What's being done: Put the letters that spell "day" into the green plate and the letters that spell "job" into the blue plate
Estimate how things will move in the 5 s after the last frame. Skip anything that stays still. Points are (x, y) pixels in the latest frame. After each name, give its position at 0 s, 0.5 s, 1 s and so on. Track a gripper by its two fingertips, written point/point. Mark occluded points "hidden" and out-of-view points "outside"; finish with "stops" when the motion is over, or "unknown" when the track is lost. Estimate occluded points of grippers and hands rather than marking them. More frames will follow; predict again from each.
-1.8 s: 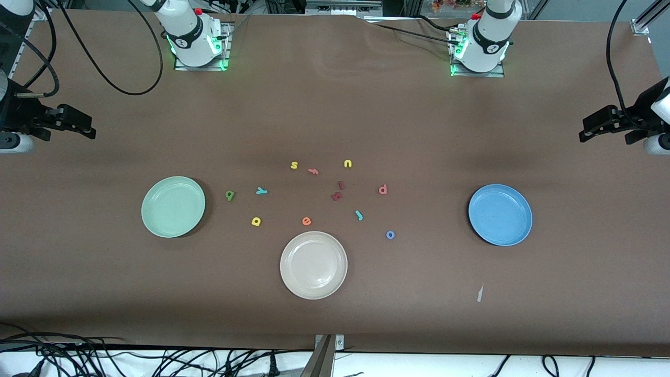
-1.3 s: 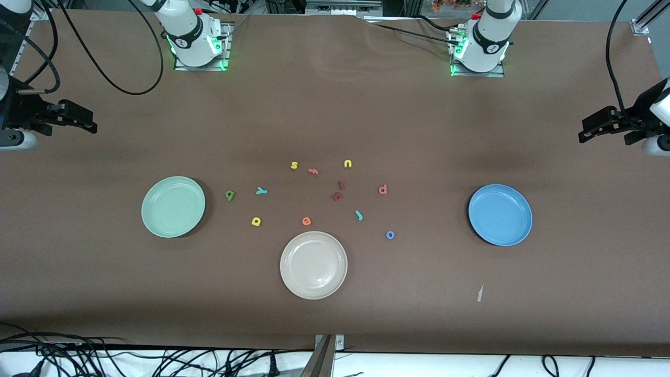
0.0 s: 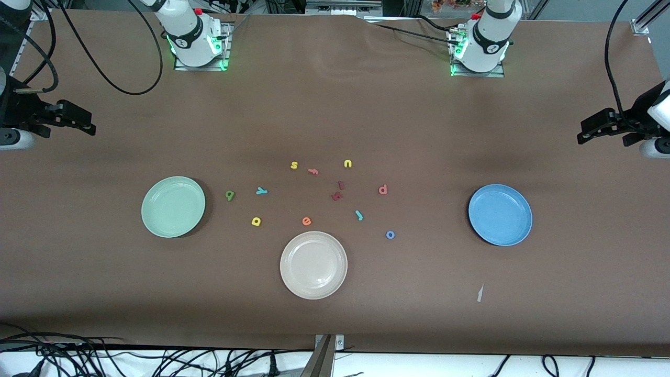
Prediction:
robot's left gripper: (580, 140)/(622, 141) (580, 140)/(622, 142) (578, 141)/(620, 143) (578, 141)/(620, 143) (578, 141)/(620, 143) (578, 141)/(620, 143) (578, 141)/(620, 143) (578, 141)/(620, 143) (578, 141)/(620, 143) (576, 142)/(618, 144) (554, 156)/(592, 159)
robot's right gripper: (52, 134)/(93, 132) (53, 134)/(94, 132) (52, 135)/(94, 131) (52, 135)/(93, 131) (54, 135)/(95, 131) (57, 135)/(97, 131) (59, 135)/(99, 131) (64, 136)/(104, 132) (68, 137)/(108, 132) (84, 142)/(123, 140) (146, 174)/(180, 176)

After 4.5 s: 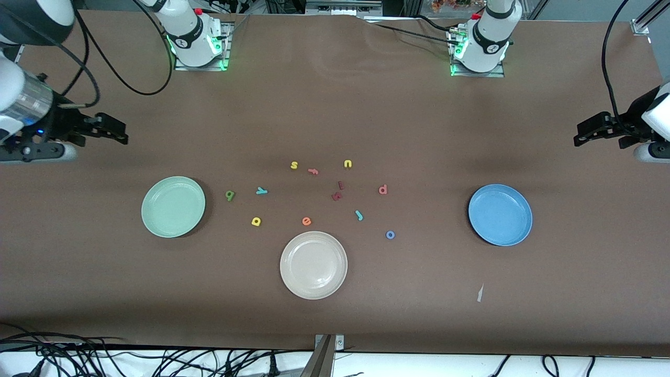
green letter d: (230, 195) (230, 195) hidden hidden (230, 195) hidden hidden hidden hidden hidden (163, 203)
robot's left gripper: (576, 142)/(618, 144) (552, 157)/(590, 160) (467, 190)/(501, 194) (407, 201)/(437, 205) (382, 194)/(409, 197) (370, 185)/(396, 187) (373, 189)/(398, 191) (373, 191)/(394, 192) (378, 190)/(388, 191) (388, 192)/(396, 192) (449, 203)/(458, 205)
robot's right gripper: (86, 143)/(125, 141) (149, 176)/(183, 178) (199, 197)/(229, 201) (210, 195)/(237, 200) (214, 190)/(239, 196) (218, 192)/(241, 197) (225, 196)/(237, 199) (225, 198)/(232, 199) (185, 200)/(194, 200) (180, 199)/(198, 200) (204, 199)/(222, 201)

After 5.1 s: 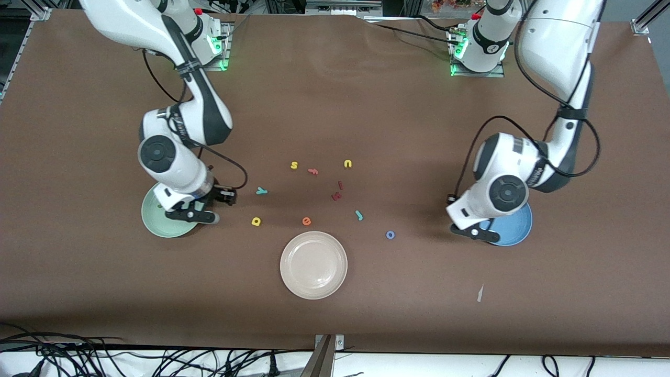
yellow letter a: (256, 221) (256, 221) (256, 221) hidden hidden hidden hidden hidden (185, 209) stops
robot's left gripper: (457, 205)/(466, 207) (492, 208)/(505, 214) (455, 215)/(484, 221) (403, 228)/(431, 227) (379, 234)/(406, 229) (378, 232)/(399, 228) (383, 232)/(394, 230) (385, 233)/(393, 231) (424, 231)/(433, 231) (481, 217)/(489, 219) (488, 207)/(500, 209)
robot's right gripper: (210, 201)/(228, 203) (238, 214)/(256, 217) (243, 222)/(260, 225) (248, 224)/(258, 226) (242, 225)/(250, 226) (201, 221)/(209, 221) (177, 210)/(188, 209) (216, 196)/(237, 199) (245, 183)/(264, 189) (248, 183)/(266, 188) (253, 182)/(271, 188)

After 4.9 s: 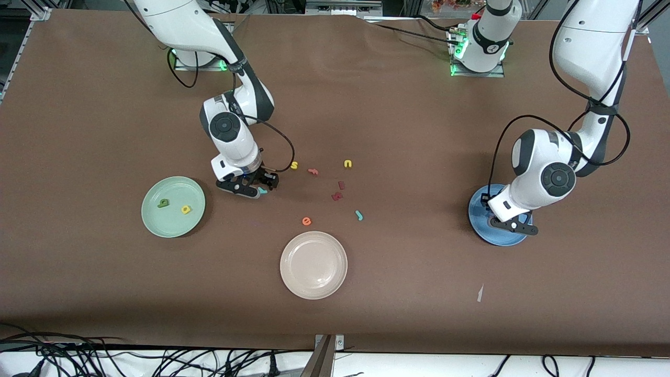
teal letter y: (262, 191) (262, 191) (262, 191) (262, 191) hidden hidden hidden (196, 203) stops
robot's left gripper: (488, 208)/(497, 210) (460, 210)/(488, 214) (391, 218)/(418, 213) (359, 220)/(384, 209) (349, 221)/(371, 208) (354, 218)/(364, 213) (369, 215)/(372, 213) (436, 214)/(441, 213) (498, 209)/(503, 209) (502, 204)/(523, 211) (516, 205)/(546, 214)
robot's right gripper: (252, 183)/(271, 188) (252, 186)/(270, 191) (255, 189)/(267, 193) (257, 190)/(267, 193) (243, 195)/(253, 197) (192, 197)/(204, 198) (176, 198)/(188, 197) (159, 197)/(189, 196) (146, 188)/(181, 187) (129, 182)/(167, 180) (101, 173)/(140, 169)

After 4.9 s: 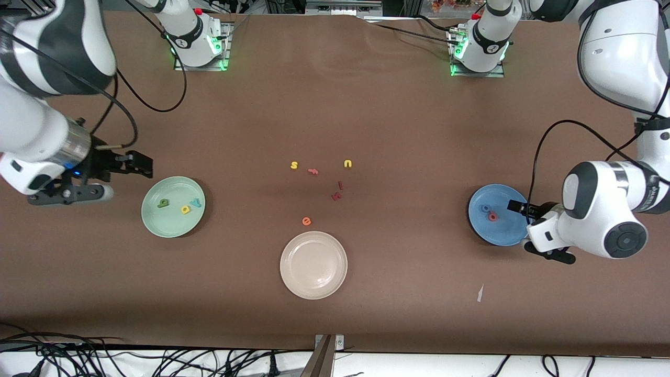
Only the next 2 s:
robot's left gripper: (513, 205)/(543, 214) (529, 204)/(561, 210) (570, 191)/(607, 194) (580, 148)/(623, 153) (570, 134)/(613, 135)
robot's right gripper: (109, 177)/(148, 173) (85, 141)/(127, 137) stops

